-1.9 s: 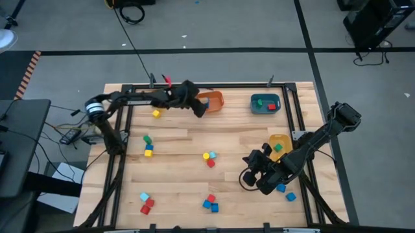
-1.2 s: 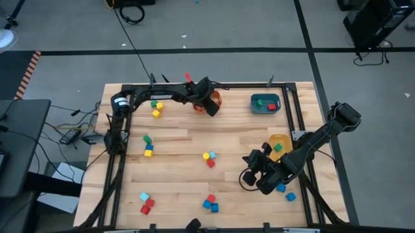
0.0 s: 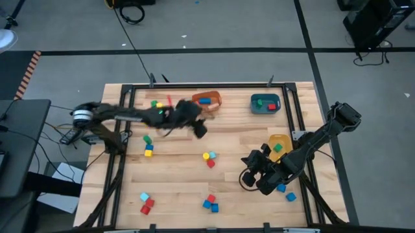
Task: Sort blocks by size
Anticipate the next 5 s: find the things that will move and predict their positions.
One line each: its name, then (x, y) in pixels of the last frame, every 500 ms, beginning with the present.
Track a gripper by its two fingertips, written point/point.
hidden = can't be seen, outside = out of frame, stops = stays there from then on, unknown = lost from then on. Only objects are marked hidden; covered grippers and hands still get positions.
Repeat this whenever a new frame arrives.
robot's left gripper: (201, 113)/(205, 119) (184, 142)/(187, 149) (179, 158)/(180, 166) stops
robot's right gripper: (242, 159)/(242, 159) (231, 168)/(232, 167) (212, 178)/(213, 174) (210, 195)/(207, 185) (216, 202)/(209, 191) (214, 204)/(207, 193) (213, 205)/(207, 195) (214, 198)/(211, 192) (223, 181)/(223, 175) (254, 147)/(258, 142) (272, 142)/(277, 140)

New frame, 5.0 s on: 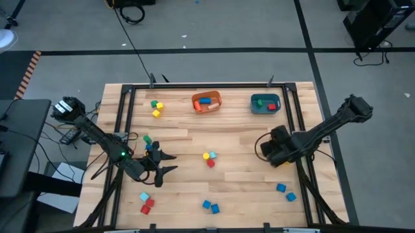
robot's left gripper: (177, 158)/(178, 167) (177, 158)/(178, 167) (178, 158)/(179, 166) (173, 162)/(174, 166) (158, 180)/(158, 180) (154, 182)/(154, 183) (150, 183)/(149, 192) (142, 190)/(140, 199) (147, 193)/(145, 202) stops
robot's right gripper: (272, 142)/(277, 140) (275, 149)/(283, 146) (270, 145)/(275, 143) (241, 152)/(241, 151) stops

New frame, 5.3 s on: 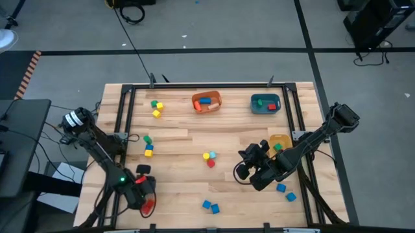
light blue cube: hidden hidden hidden hidden (202, 152) (207, 148) (207, 146) (202, 157) (196, 167) (199, 166) (200, 166)
robot's left gripper: (149, 185)/(148, 191) (161, 171)/(161, 176) (169, 167)/(169, 170) (185, 161)/(185, 164) (206, 149)/(207, 152) (209, 146)/(209, 149) (209, 144)/(210, 147) (204, 156)/(204, 159) (198, 166)/(197, 169) stops
robot's right gripper: (239, 152)/(239, 151) (238, 152)/(239, 151) (238, 151)/(239, 151) (234, 150)/(236, 148) (227, 155)/(231, 148) (219, 153)/(223, 142) (212, 155)/(216, 141) (201, 167)/(202, 154) (200, 176)/(198, 164) (200, 173)/(197, 164) (199, 170)/(197, 165)

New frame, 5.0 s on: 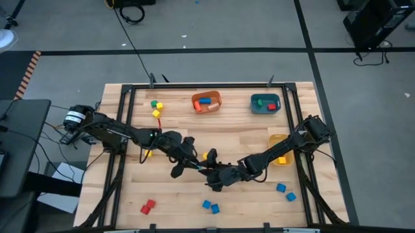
light blue cube: (200, 166) (202, 166) (204, 161) (217, 149) (244, 117) hidden hidden (266, 109) hidden hidden (266, 109)
robot's left gripper: (200, 164)/(199, 167) (202, 161)/(201, 165) (203, 157)/(201, 163) (202, 151)/(202, 157) (202, 148)/(203, 154) (202, 151)/(202, 157) stops
robot's right gripper: (199, 170)/(197, 165) (199, 169)/(198, 164) (202, 161)/(201, 156) (217, 151)/(218, 145) (244, 118)/(249, 114) (261, 101)/(266, 98) (263, 104)/(269, 103) (261, 108)/(269, 106) (258, 106)/(268, 103) (249, 124)/(257, 120) (239, 157)/(246, 151)

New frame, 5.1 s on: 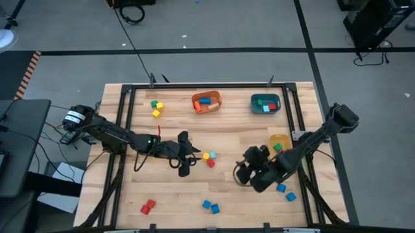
yellow cylinder block: (206, 157) (206, 157) (206, 157) (205, 156) (205, 156) (204, 156) hidden (206, 121) (211, 112) (216, 103) (216, 101)
robot's left gripper: (201, 152)/(201, 158) (200, 152)/(201, 158) (192, 142)/(193, 149) (181, 140)/(182, 147) stops
robot's right gripper: (236, 162)/(243, 156) (224, 172)/(230, 164) (216, 166)/(222, 159) (206, 163)/(213, 154) (201, 163)/(208, 153) (200, 159)/(206, 151) (200, 152)/(203, 147) (205, 110)/(208, 106) (211, 98)/(215, 95) stops

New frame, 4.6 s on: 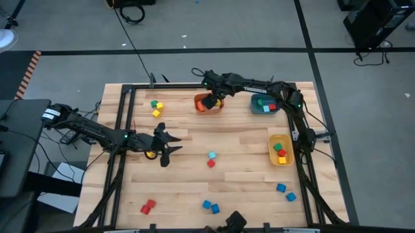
robot's left gripper: (182, 140)/(183, 147) (182, 140)/(183, 147) (182, 140)/(183, 147) (184, 139)/(185, 145) (183, 137)/(185, 143) (176, 120)/(181, 126) (156, 108)/(164, 111) (154, 111)/(161, 115) (153, 112)/(160, 116) (155, 112)/(161, 116) (157, 116)/(161, 118)
robot's right gripper: (212, 100)/(219, 94) (212, 102)/(217, 96) (228, 144)/(232, 139) (233, 158)/(237, 152) stops

